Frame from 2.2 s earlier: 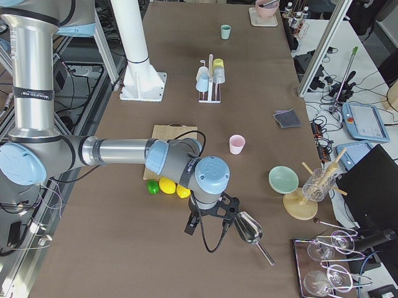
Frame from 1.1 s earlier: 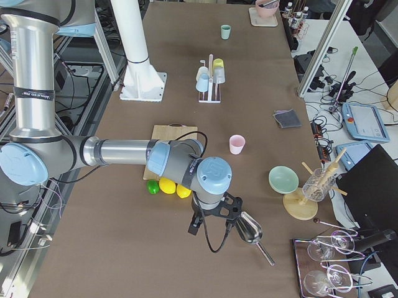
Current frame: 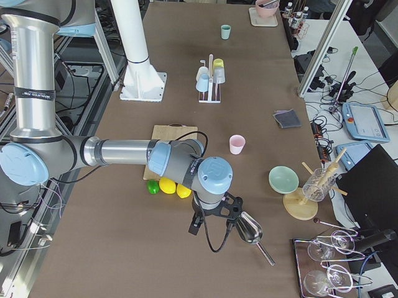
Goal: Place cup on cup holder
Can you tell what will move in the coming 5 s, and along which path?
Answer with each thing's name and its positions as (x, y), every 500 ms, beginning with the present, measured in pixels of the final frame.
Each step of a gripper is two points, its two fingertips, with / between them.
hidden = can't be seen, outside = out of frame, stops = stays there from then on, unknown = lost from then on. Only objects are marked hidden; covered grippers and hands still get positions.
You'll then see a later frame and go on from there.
robot's left gripper: outside outside outside outside outside outside (230, 3)/(239, 2) (229, 8)/(239, 8) (228, 11)/(238, 11) (227, 14)/(237, 13) (230, 5)/(238, 5)
robot's right gripper: (205, 204)/(195, 228) (205, 204)/(195, 227) (206, 202)/(196, 226) (211, 195)/(201, 218) (227, 180)/(213, 200) (234, 182)/(217, 199) (234, 185)/(216, 199) (231, 193)/(212, 205) (231, 196)/(210, 204) (233, 193)/(213, 197) (248, 183)/(227, 185)

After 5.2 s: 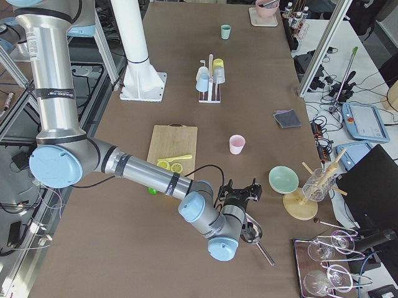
robot's left gripper: (230, 1)/(238, 1) outside outside/(239, 2) (245, 1)/(246, 7) (242, 14)/(243, 21) (238, 22)/(238, 28) (235, 25)/(235, 31) (233, 28)/(234, 34) (234, 24)/(236, 30) (233, 26)/(235, 31) (230, 29)/(232, 34)
robot's right gripper: (254, 180)/(232, 180) (267, 169)/(246, 168) (273, 162)/(253, 159) (269, 157)/(250, 154) (265, 155)/(246, 153) (258, 157)/(240, 154) (251, 156)/(234, 153) (250, 152)/(233, 150) (249, 150)/(232, 148) (247, 148)/(230, 146) (246, 145)/(229, 144)

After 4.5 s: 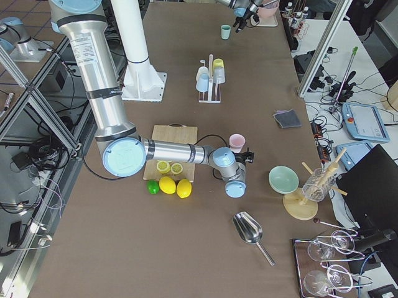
pink cup: (237, 143) (237, 143) (237, 142) (236, 140) (236, 135) (237, 130) (239, 124) (242, 116) (245, 104) (247, 92) (248, 81)
mint green cup: (226, 32) (226, 32) (225, 32) (225, 32) (225, 32) (224, 32) (224, 32) (225, 29) (233, 19) (240, 9) (246, 1)
robot's left gripper: (233, 26)/(235, 31) (230, 29)/(232, 34) (227, 31)/(229, 36) (225, 31)/(227, 36) (224, 31)/(226, 36) (224, 32)/(225, 37) (221, 32)/(223, 37) (222, 30)/(223, 34) (231, 19)/(233, 22) (240, 11)/(241, 11) (249, 1)/(249, 1)
robot's right gripper: (247, 148)/(230, 146) (246, 145)/(229, 144) (244, 144)/(228, 143) (242, 141)/(230, 141) (242, 135)/(230, 135) (243, 127)/(231, 131) (245, 121)/(237, 129) (246, 112)/(244, 123) (246, 102)/(247, 113) (246, 92)/(251, 101) (242, 79)/(249, 87)

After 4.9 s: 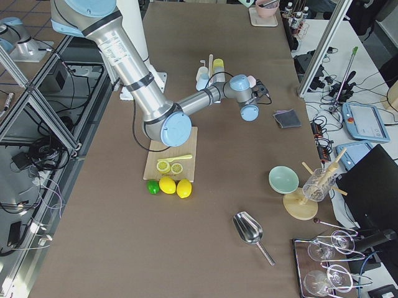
pink cup: (249, 82) (241, 77) (232, 72) (225, 68) (224, 68) (223, 69) (223, 69) hidden hidden hidden hidden
mint green cup: (246, 1) hidden hidden hidden hidden hidden (213, 29) (207, 36) (204, 42) (203, 45) (203, 48)
robot's left gripper: (247, 2)/(247, 2) outside outside outside (234, 5)/(224, 6) (220, 15)/(210, 16) (220, 25)/(210, 26) (214, 32)/(204, 34) (209, 39)/(199, 40) (209, 42)/(199, 44) (209, 46)/(199, 48)
robot's right gripper: (243, 81)/(249, 90) (233, 71)/(241, 78) (219, 67)/(228, 74) (219, 68)/(228, 74) (219, 68)/(229, 73) (218, 69)/(228, 73) (216, 70)/(227, 74) (216, 70)/(230, 76) (219, 78)/(233, 86) (220, 100)/(230, 112) (220, 124)/(226, 139)

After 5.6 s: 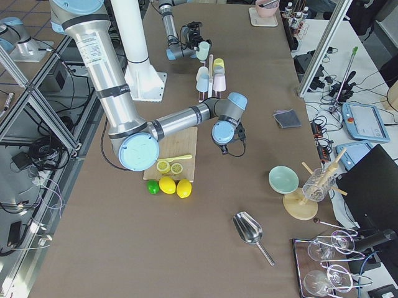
mint green cup: (203, 50) (202, 55) (202, 60) (202, 65) stops
robot's left gripper: (208, 47)/(198, 48) (210, 46)/(199, 48) (210, 47)/(200, 49) (210, 47)/(199, 49) (211, 46)/(197, 48) (217, 39)/(203, 42) (233, 35)/(220, 38) (250, 35)/(240, 40) (258, 30)/(252, 36) (249, 17)/(247, 24) outside/(236, 8)
robot's right gripper: (218, 132)/(223, 148) (226, 132)/(233, 147) (237, 128)/(243, 143) (245, 123)/(249, 139) (256, 114)/(259, 129) (266, 103)/(266, 119) (264, 102)/(262, 119) (257, 107)/(255, 125) (251, 109)/(248, 128) (244, 125)/(241, 143) (243, 128)/(238, 147)

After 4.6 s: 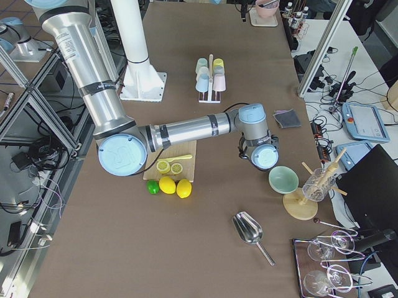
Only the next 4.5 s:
robot's left gripper: (245, 12)/(244, 20) outside/(233, 3) outside outside outside outside stops
robot's right gripper: (243, 127)/(240, 146) (244, 128)/(238, 146) (246, 128)/(235, 144) (247, 129)/(235, 144) (249, 126)/(239, 143) (258, 123)/(253, 139) (263, 123)/(266, 140) (265, 123)/(269, 141) (275, 111)/(271, 128) (290, 105)/(276, 116)

